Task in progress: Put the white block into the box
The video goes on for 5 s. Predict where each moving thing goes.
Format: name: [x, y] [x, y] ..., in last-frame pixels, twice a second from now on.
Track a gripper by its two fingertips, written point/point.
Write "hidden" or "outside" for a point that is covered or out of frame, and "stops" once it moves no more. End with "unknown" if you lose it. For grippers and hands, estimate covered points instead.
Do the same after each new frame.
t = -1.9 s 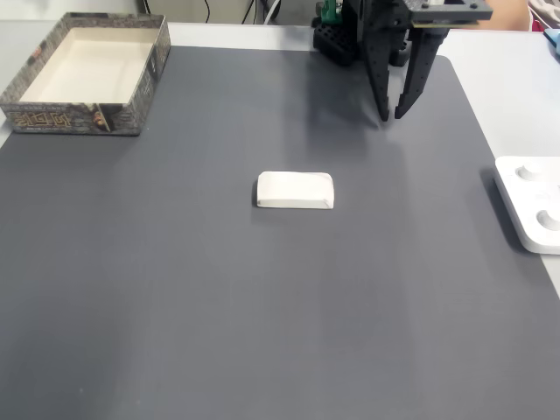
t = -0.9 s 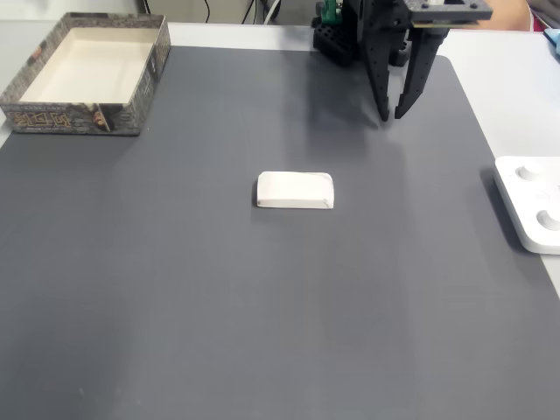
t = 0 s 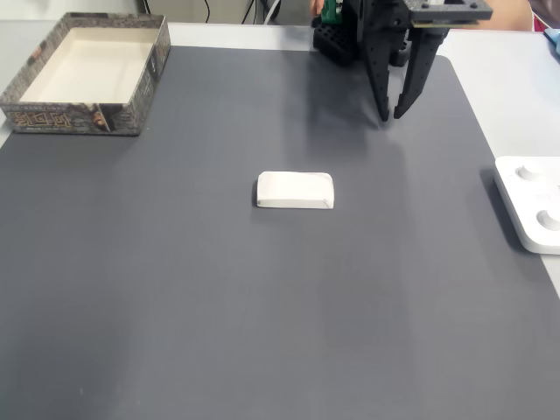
black robot gripper: [385, 120]/[396, 117] [376, 109]/[387, 107] [346, 91]/[357, 88] [320, 94]/[331, 92] [306, 115]/[318, 114] [292, 137]/[305, 136] [287, 161]/[297, 157] [287, 153]/[296, 146] [286, 155]/[294, 145] [283, 154]/[289, 142] [280, 155]/[284, 139]

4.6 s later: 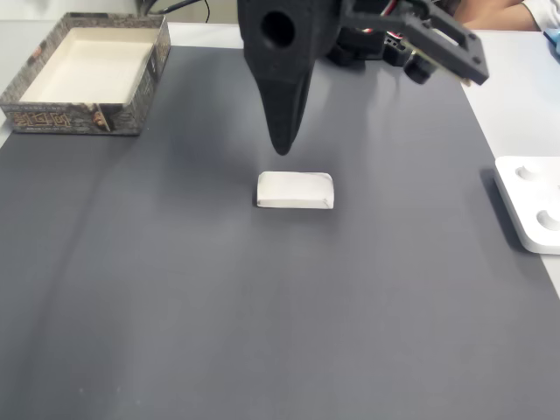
black robot gripper: [283, 154]/[288, 142] [279, 156]/[283, 138] [280, 157]/[284, 131] [282, 185]/[286, 150] [289, 195]/[292, 157] [291, 199]/[293, 161] [292, 205]/[295, 165] [296, 217]/[299, 174] [297, 218]/[300, 175] [296, 216]/[299, 174] [292, 215]/[296, 177]

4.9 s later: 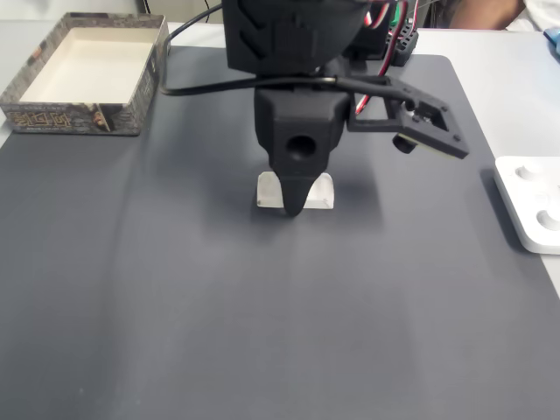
white block: [296, 190] [296, 191] [295, 192] [295, 192] [276, 133] [247, 74] [175, 22] [119, 2] [101, 20] [94, 32] [89, 53]
black robot gripper: [292, 216]/[296, 176] [291, 212]/[296, 180] [290, 211]/[296, 180] [290, 211]/[296, 180] [266, 147]/[283, 120] [231, 84]/[259, 64] [155, 26]/[192, 19] [99, 0]/[137, 0] [85, 10]/[123, 24] [80, 21]/[119, 38] [75, 45]/[113, 58]

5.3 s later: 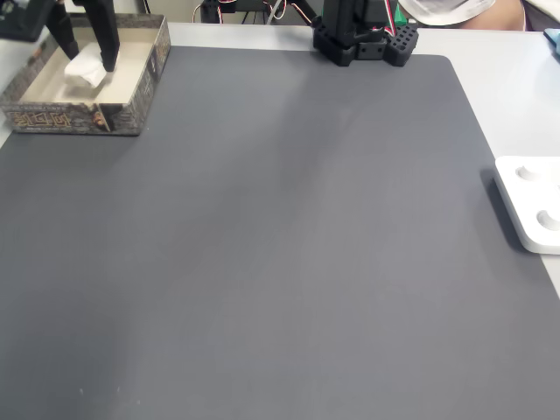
white block: [87, 66] [89, 73] [93, 80] stops
black robot gripper: [73, 59]/[109, 71] [72, 64]/[115, 72] [72, 69]/[123, 72] [54, 42]/[116, 50] [112, 40]/[164, 47] [219, 54]/[249, 56] [319, 77]/[332, 74] [344, 103]/[355, 100] [345, 111]/[356, 109] [363, 118]/[374, 115] [366, 119]/[377, 116]

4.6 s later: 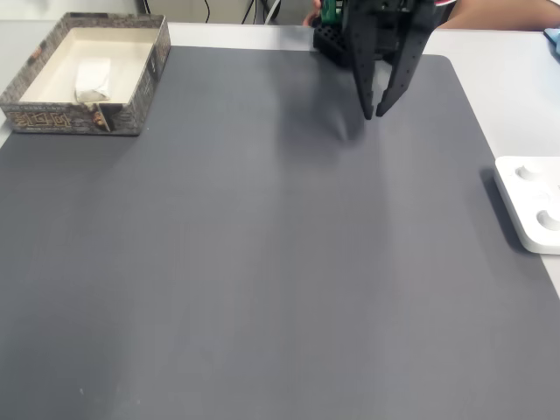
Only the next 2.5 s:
black robot gripper: [368, 119]/[379, 115] [366, 119]/[376, 116] [373, 120]/[383, 117] [385, 120]/[395, 117] [390, 121]/[400, 117] [390, 121]/[400, 117]

